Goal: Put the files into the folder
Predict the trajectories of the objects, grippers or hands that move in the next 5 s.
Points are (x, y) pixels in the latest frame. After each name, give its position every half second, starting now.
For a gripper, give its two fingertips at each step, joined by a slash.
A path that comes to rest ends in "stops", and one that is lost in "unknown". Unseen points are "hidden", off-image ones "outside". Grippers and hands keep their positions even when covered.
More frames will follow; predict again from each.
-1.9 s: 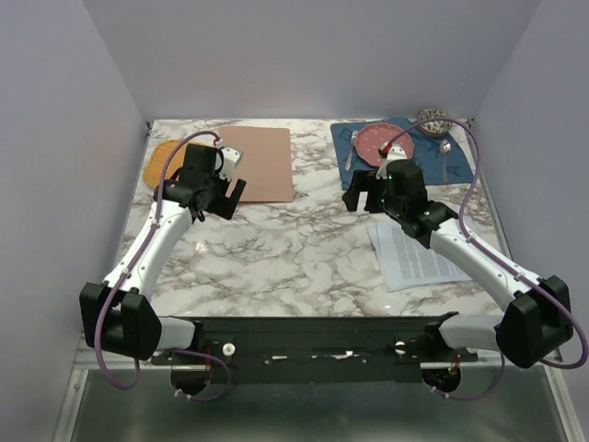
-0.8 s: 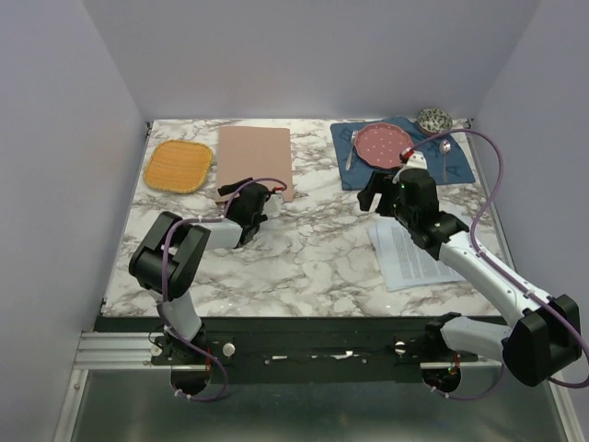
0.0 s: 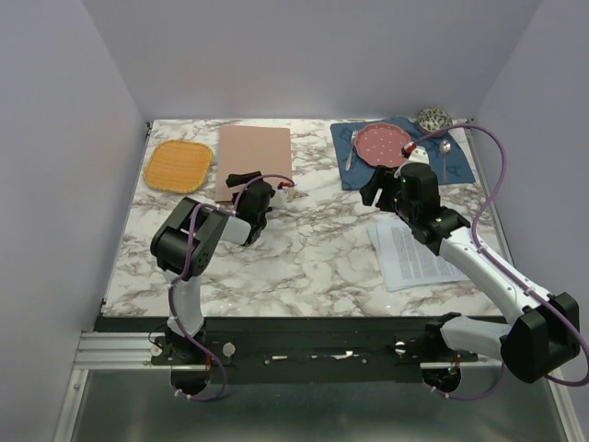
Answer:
pink folder with metal clip: (254, 163) (253, 158) (253, 168) (254, 180) (255, 196) (255, 199) (253, 201) (262, 213) (264, 238) (268, 250) (270, 254)
robot's left gripper: (229, 176)/(238, 199) (233, 180)/(237, 189) (230, 180)/(231, 181) (225, 199)/(227, 200) (225, 216)/(227, 217) (225, 216)/(227, 217) (224, 219)/(226, 220) (201, 217)/(230, 232) (177, 210)/(210, 224) (189, 203)/(219, 219) (209, 195)/(237, 213)
robot's right gripper: (363, 188)/(385, 192) (366, 188)/(382, 191) (368, 190)/(382, 193) (333, 203)/(353, 207) (290, 219)/(306, 224) (288, 220)/(301, 225) (291, 221)/(291, 221) (316, 221)/(316, 221) (334, 238)/(334, 238) (348, 266)/(352, 267) (349, 220)/(373, 224)

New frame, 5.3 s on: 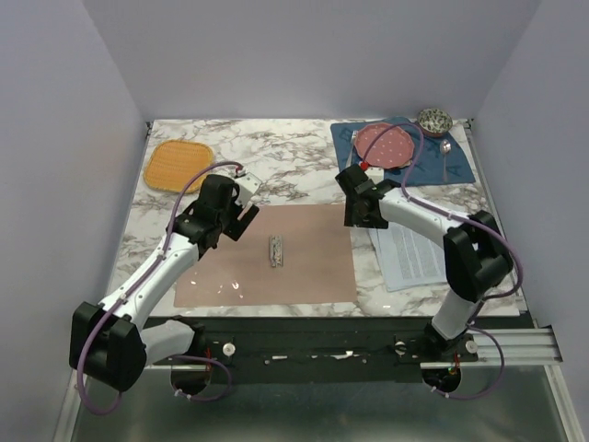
printed paper sheet: (429, 250) (429, 250) (429, 250) (430, 250) (407, 247) (377, 244) (365, 246) (361, 246) (360, 246) (360, 245) (357, 240)
printed paper sheet: (424, 251) (424, 251) (424, 251) (426, 251) (405, 249) (375, 245) (363, 246) (359, 246) (358, 246) (358, 245) (355, 240)
robot's left gripper: (210, 203)/(237, 222) (214, 211)/(237, 231) (217, 216)/(238, 236) (219, 214)/(239, 234) (228, 214)/(249, 232) (232, 213)/(255, 230) (191, 208)/(218, 221) (158, 225)/(184, 238) (155, 225)/(181, 239) (156, 227)/(181, 242) (166, 231)/(189, 249)
robot's right gripper: (356, 223)/(378, 225) (364, 222)/(386, 224) (368, 223)/(387, 224) (372, 228)/(380, 229) (374, 232)/(374, 232) (324, 244)/(324, 244) (293, 264)/(312, 256) (295, 298)/(297, 295) (293, 310)/(293, 310) (293, 314)/(293, 314) (301, 300)/(301, 300)

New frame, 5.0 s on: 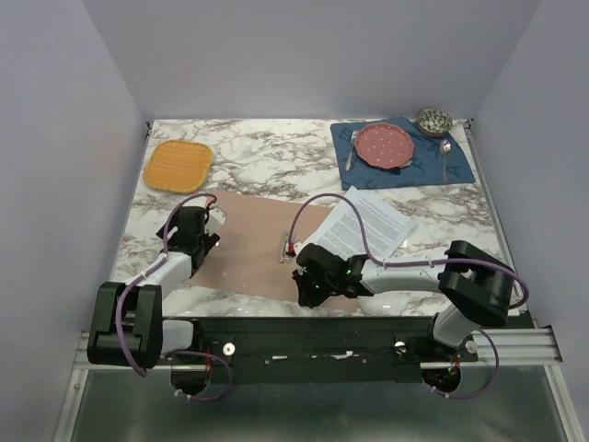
pink folder with metal clip: (277, 250) (285, 244) stops
printed paper sheet: (357, 240) (363, 241) (367, 241) stops
robot's left gripper: (166, 231)/(189, 249) (181, 236)/(201, 257) (182, 226)/(206, 247) (183, 239)/(206, 260) (184, 240)/(207, 261) stops
robot's right gripper: (301, 300)/(301, 300) (314, 294)/(316, 293) (297, 241)/(310, 235) (311, 249)/(323, 244) (312, 252)/(322, 248) (314, 253)/(319, 251) (316, 251)/(316, 251) (337, 211)/(366, 213) (397, 212)/(420, 225) (391, 225)/(415, 239) (395, 231)/(416, 243)

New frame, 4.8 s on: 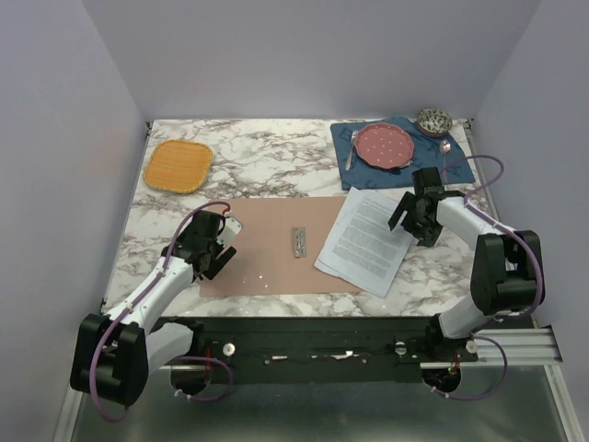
printed paper sheet: (369, 242) (368, 242) (363, 239) (352, 234) (322, 196) (300, 216) (286, 223) (276, 222) (270, 224) (264, 235) (259, 248)
robot's left gripper: (185, 244)/(208, 264) (184, 243)/(207, 263) (184, 242)/(207, 263) (184, 238)/(208, 258) (163, 228)/(192, 241) (163, 233)/(191, 246) (161, 226)/(187, 240) (163, 226)/(189, 241) (175, 225)/(199, 242) (197, 223)/(220, 243) (210, 228)/(230, 249)
robot's right gripper: (395, 229)/(418, 243) (396, 234)/(410, 242) (402, 235)/(402, 235) (378, 215)/(378, 215) (328, 181)/(328, 181) (307, 196)/(307, 196) (294, 198)/(294, 198) (285, 198)/(285, 198) (277, 202)/(277, 202) (293, 220)/(293, 220) (295, 247)/(307, 246)

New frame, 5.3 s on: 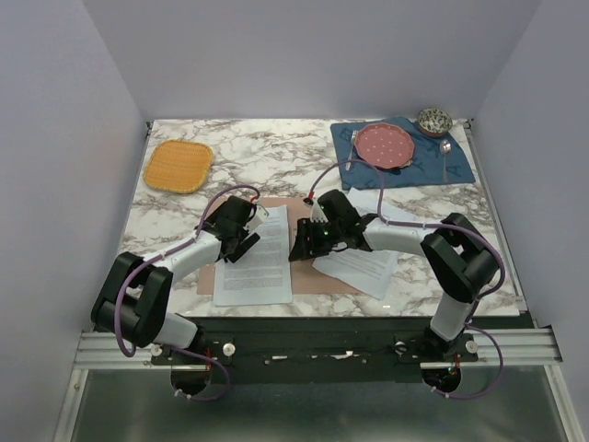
printed paper sheet: (255, 257) (255, 257) (254, 257) (254, 240) (260, 212) (264, 207) (269, 212) (278, 229) (279, 242) (271, 240) (262, 235)
robot's left gripper: (209, 227)/(230, 248) (210, 228)/(230, 249) (210, 229)/(230, 250) (205, 231)/(226, 252) (170, 227)/(196, 244) (173, 237)/(197, 254) stops
robot's right gripper: (289, 259)/(299, 258) (283, 268)/(292, 267) (278, 265)/(284, 265) (277, 255)/(277, 255) (285, 213)/(285, 213) (291, 209)/(291, 209) (284, 221)/(284, 221) (287, 237)/(287, 237) (288, 248)/(288, 248) (293, 252)/(293, 252) (279, 245)/(279, 245)

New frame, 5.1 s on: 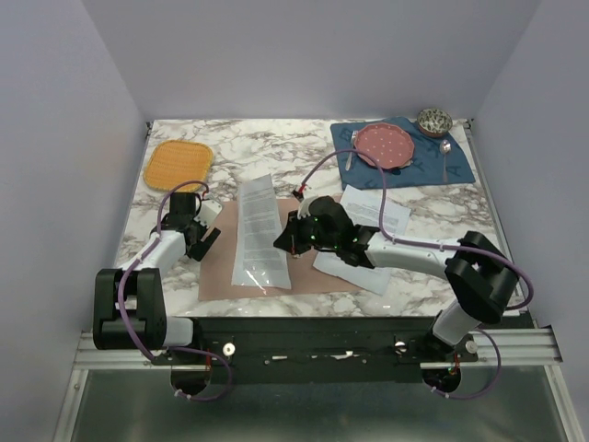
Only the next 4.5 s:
printed paper sheet: (260, 235) (247, 235) (239, 244) stops
robot's left gripper: (172, 234)/(197, 250) (173, 234)/(197, 251) (173, 235)/(198, 252) (173, 236)/(198, 252) (173, 239)/(197, 256) (167, 212)/(195, 228) (230, 206)/(254, 224) (269, 208)/(287, 223) (283, 225)/(286, 227) (285, 234)/(289, 237)
robot's right gripper: (275, 243)/(275, 243) (264, 242)/(264, 242) (258, 248)/(258, 248) (258, 248)/(258, 248) (260, 254)/(266, 253) (268, 251)/(280, 248) (306, 234)/(310, 233) (307, 240)/(307, 240) (304, 247)/(304, 247) (301, 253)/(301, 253)

